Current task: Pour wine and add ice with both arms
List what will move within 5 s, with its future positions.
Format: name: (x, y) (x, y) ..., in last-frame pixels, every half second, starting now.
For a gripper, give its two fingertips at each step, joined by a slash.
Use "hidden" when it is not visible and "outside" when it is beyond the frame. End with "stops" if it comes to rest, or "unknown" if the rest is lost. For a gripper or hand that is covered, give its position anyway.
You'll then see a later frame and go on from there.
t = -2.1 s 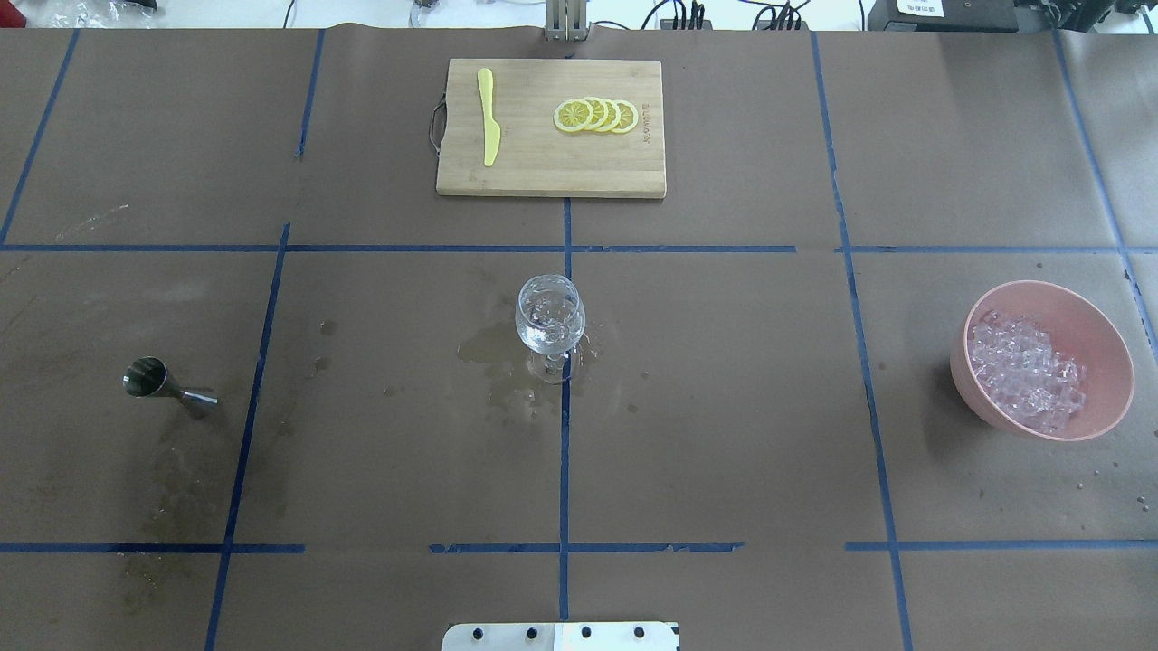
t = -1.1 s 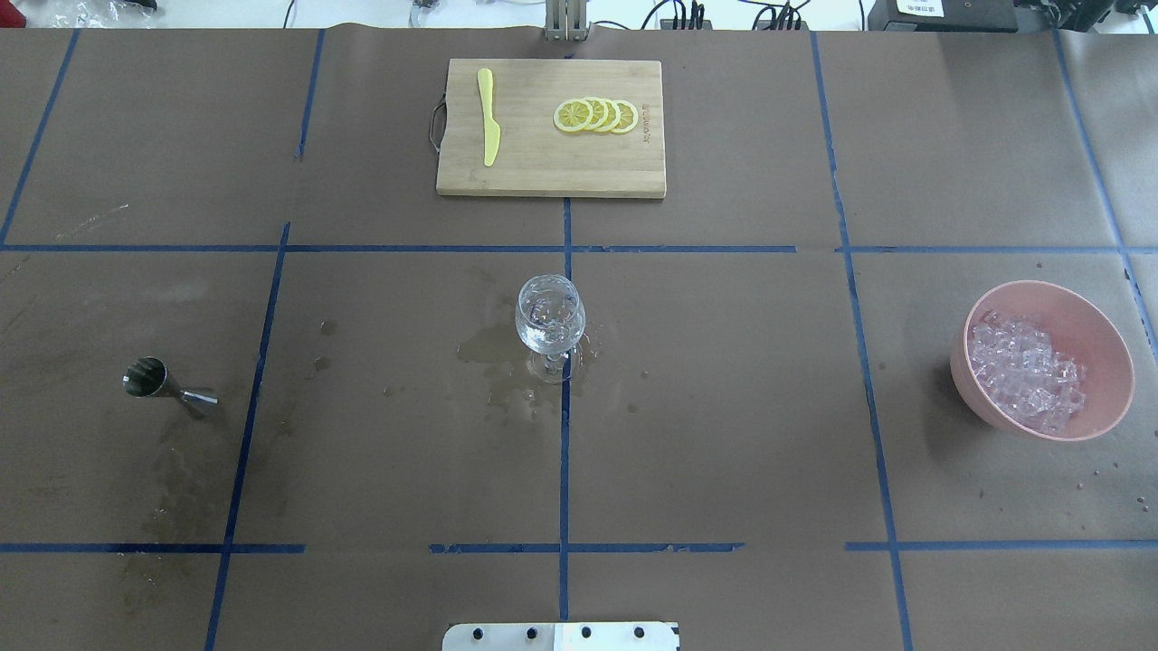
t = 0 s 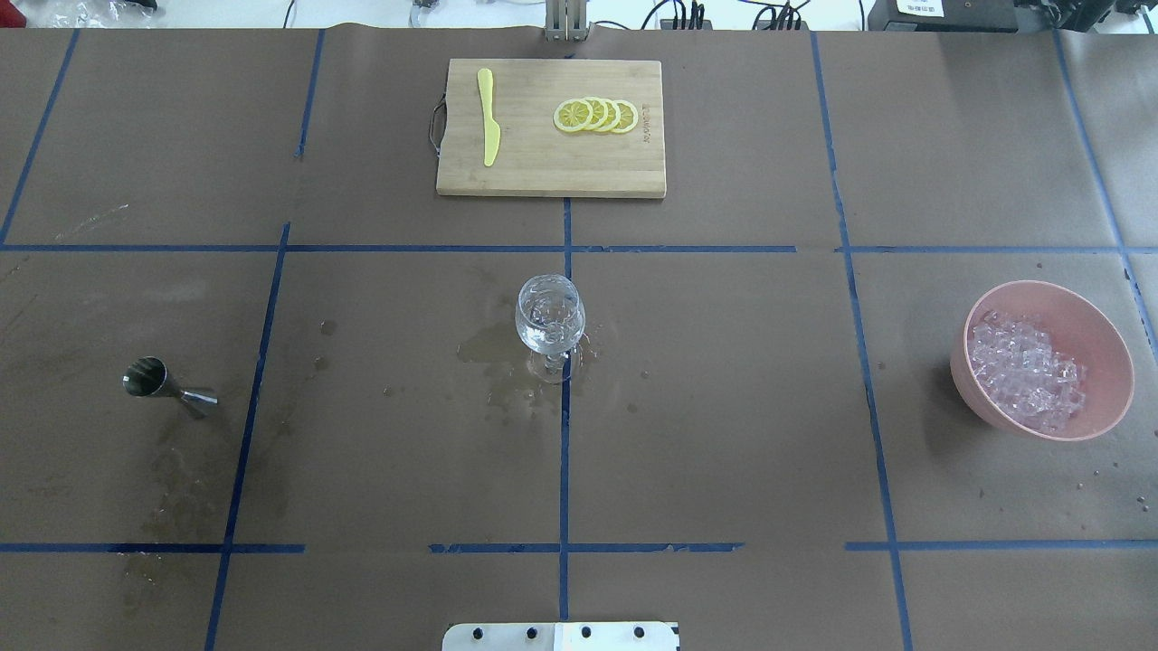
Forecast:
robot's left gripper: outside outside outside outside/(49, 298) (30, 291)/(102, 299) (77, 322)/(151, 335) (95, 362)/(169, 379) (114, 405)/(186, 414) (109, 421)/(181, 424) (110, 408)/(183, 411) (118, 399)/(191, 401)

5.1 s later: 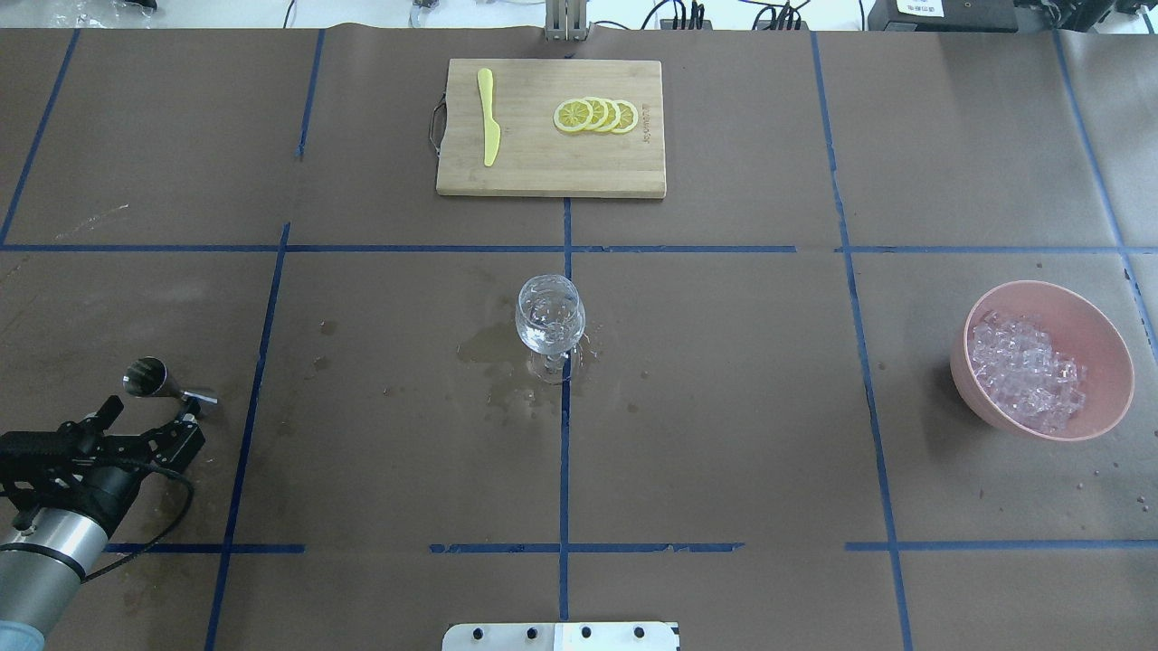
steel jigger: (168, 385) (168, 385) (168, 385) (168, 385) (168, 385) (167, 384) (166, 377) (172, 362) (221, 350) (312, 330) (405, 316)
robot's left gripper: (121, 399)/(194, 401) (128, 399)/(200, 402) (145, 399)/(209, 401) (161, 395)/(207, 397) (153, 387)/(201, 388) (164, 381)/(195, 381) (173, 377)/(189, 377) (179, 358)/(196, 359) (234, 349)/(251, 351) (331, 324)/(348, 327) (411, 308)/(428, 316)

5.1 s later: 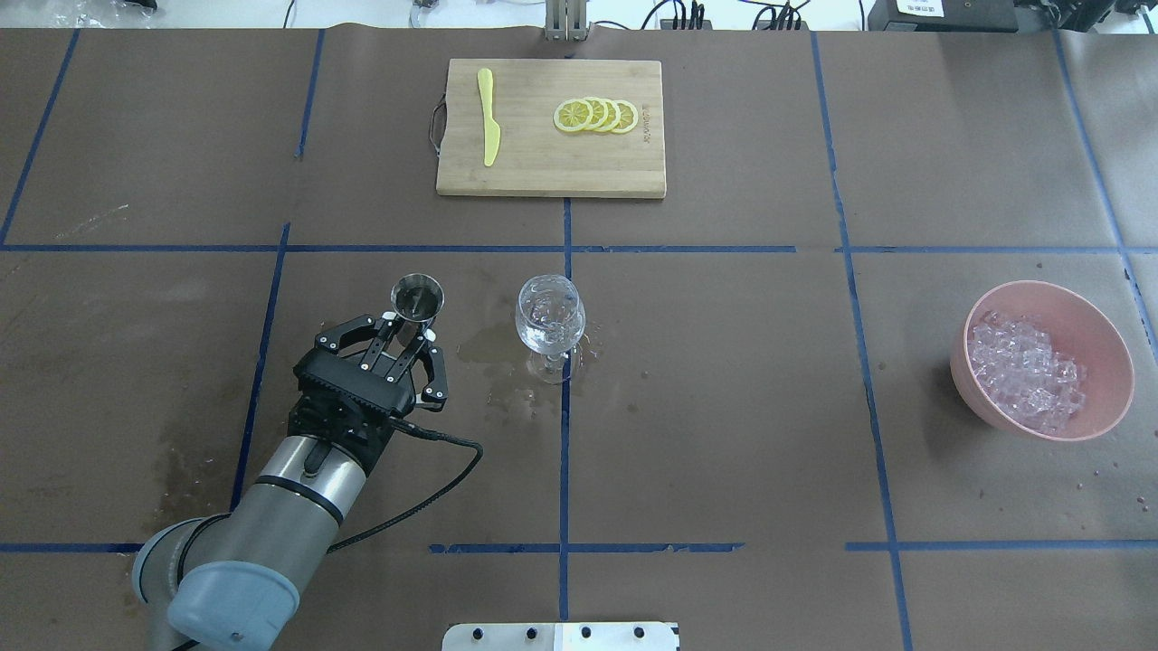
steel jigger: (418, 315) (455, 296) (491, 282) (501, 267) (498, 255) (498, 255) (496, 254) (493, 251) (492, 248) (492, 245) (486, 241)
robot's left gripper: (416, 302)/(434, 311) (458, 278)/(474, 288) (490, 269)/(504, 282) (499, 258)/(511, 273) (492, 241)/(501, 257) (493, 240)/(500, 256) (493, 237)/(497, 254) (490, 233)/(492, 249) (486, 228)/(486, 244) (486, 226)/(484, 241) (491, 219)/(490, 235)

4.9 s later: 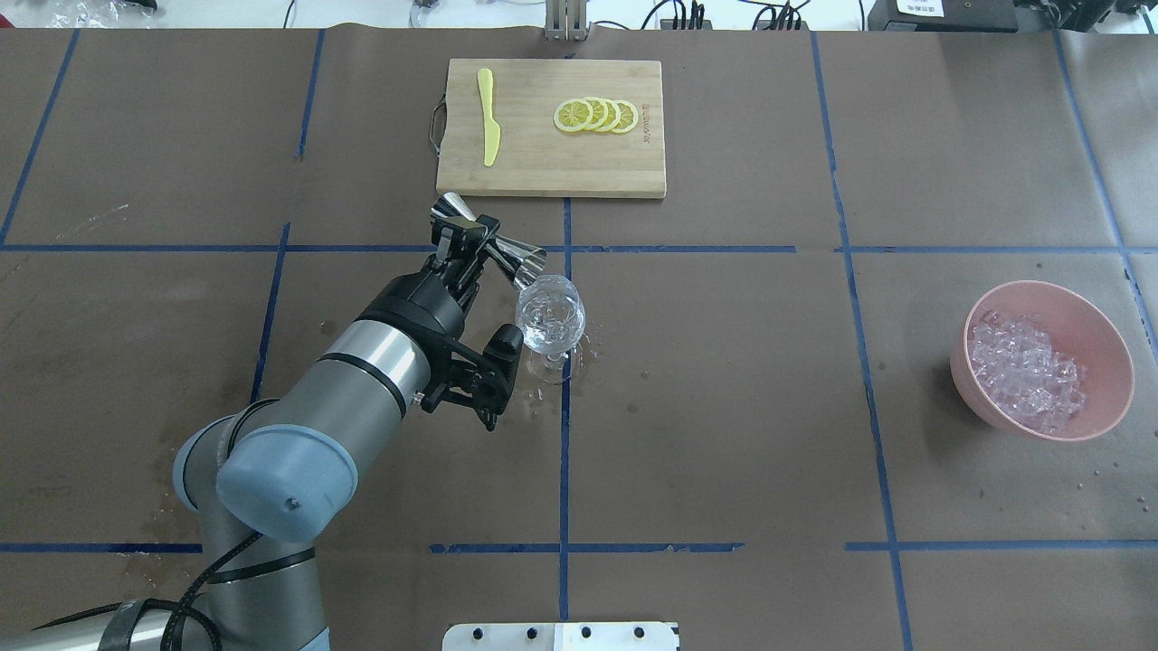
steel jigger: (492, 242) (448, 232) (396, 224) (275, 253) (204, 302) (180, 342) (182, 355) (185, 368) (186, 378) stops
robot's left gripper: (491, 221)/(489, 237) (471, 200)/(479, 217) (390, 206)/(404, 220) (277, 244)/(293, 255) (201, 296)/(215, 303) (197, 353)/(210, 359) (195, 364)/(209, 370) (199, 370)/(212, 376) (199, 373)/(214, 379) (173, 372)/(227, 397) (125, 402)/(179, 437)

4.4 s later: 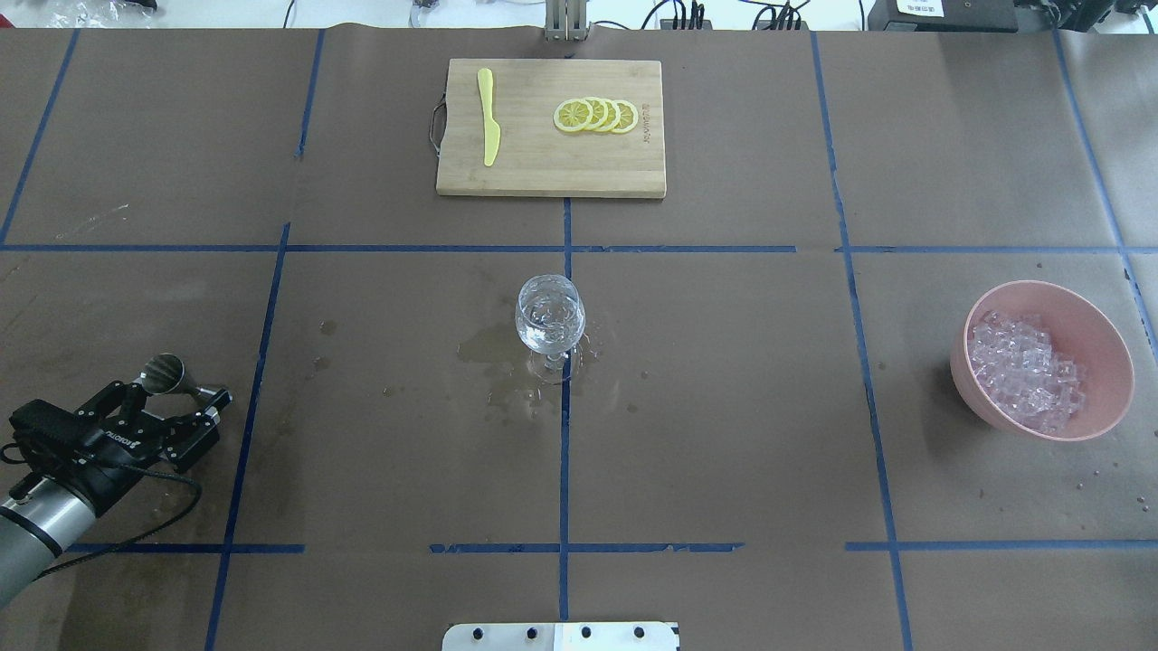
clear ice cube: (1031, 358) (1031, 358) (1031, 358) (1031, 358) (1031, 358) (1031, 358) (1031, 358) (1031, 358) (1031, 358) (1032, 350) (1035, 317)
robot's left gripper: (178, 370)/(226, 392) (137, 395)/(191, 428) (97, 436)/(145, 476) (61, 421)/(107, 459) (57, 354)/(107, 382) (96, 208)/(152, 237) (112, 161)/(170, 192) stops
robot's right gripper: outside outside outside outside outside (1133, 306)/outside (1066, 330)/(1138, 340) (1023, 343)/(1091, 354) (1001, 347)/(1059, 358) (1018, 353)/(1035, 356) (1019, 289)/(1036, 294)

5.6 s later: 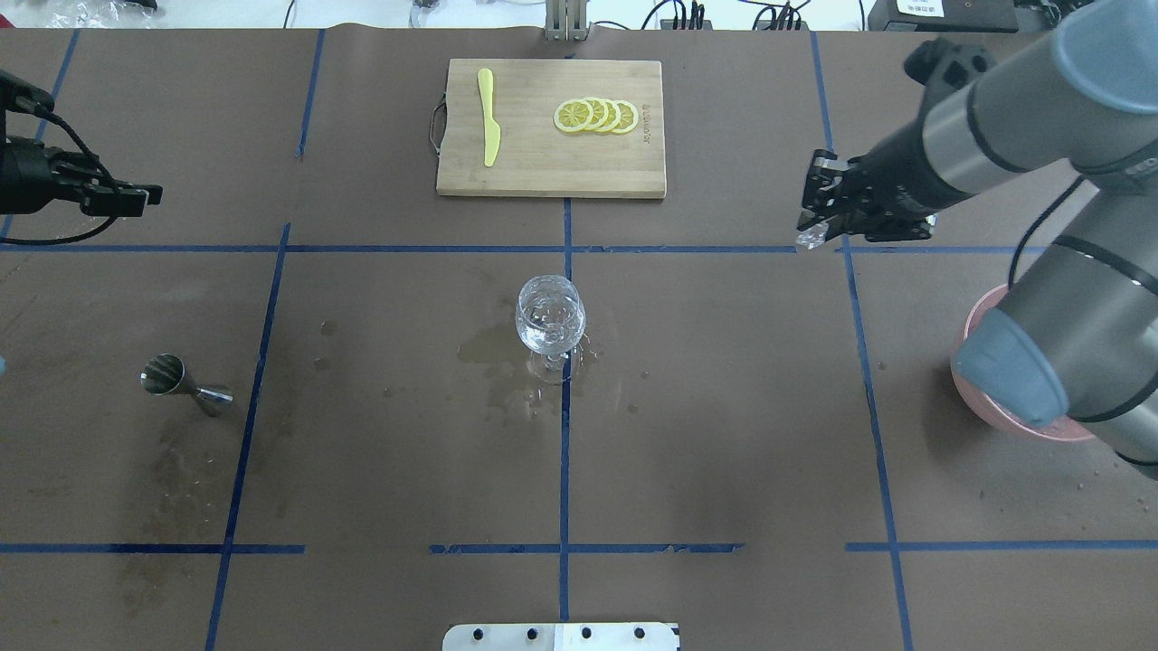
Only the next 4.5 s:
clear ice cube: (811, 237) (719, 256) (628, 274) (537, 293) (531, 302) (541, 310) (548, 318) stops
robot's left gripper: (98, 164)/(157, 194) (55, 189)/(116, 211) (43, 202)/(104, 214) (29, 212)/(91, 224) (24, 213)/(87, 224) (24, 211)/(87, 222) (21, 205)/(85, 214) outside/(33, 209) outside outside
robot's right gripper: (794, 224)/(811, 232) (617, 248)/(636, 256) (548, 249)/(569, 257) (522, 288)/(542, 295) (521, 290)/(541, 296) (528, 280)/(550, 287) (515, 267)/(583, 288) (635, 200)/(715, 220) (897, 140)/(975, 135) (1111, 145)/outside

